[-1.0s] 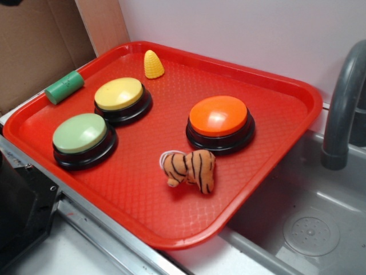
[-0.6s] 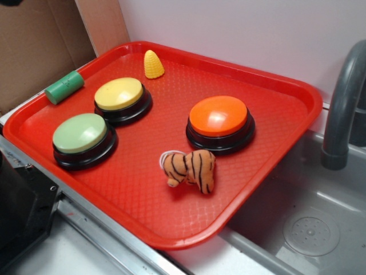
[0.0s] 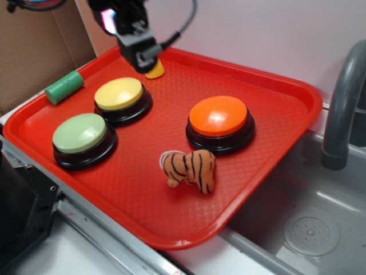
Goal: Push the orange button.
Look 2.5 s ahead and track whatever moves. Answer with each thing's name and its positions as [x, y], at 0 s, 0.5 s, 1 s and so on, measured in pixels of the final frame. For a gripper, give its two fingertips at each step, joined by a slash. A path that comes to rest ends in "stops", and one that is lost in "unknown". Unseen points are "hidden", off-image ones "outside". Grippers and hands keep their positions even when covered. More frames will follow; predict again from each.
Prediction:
robot's right gripper: [118, 39]/[142, 67] [171, 84]/[194, 111] [204, 108]/[230, 133] [183, 94]/[206, 118] [144, 65]/[167, 86] [120, 60]/[145, 79]

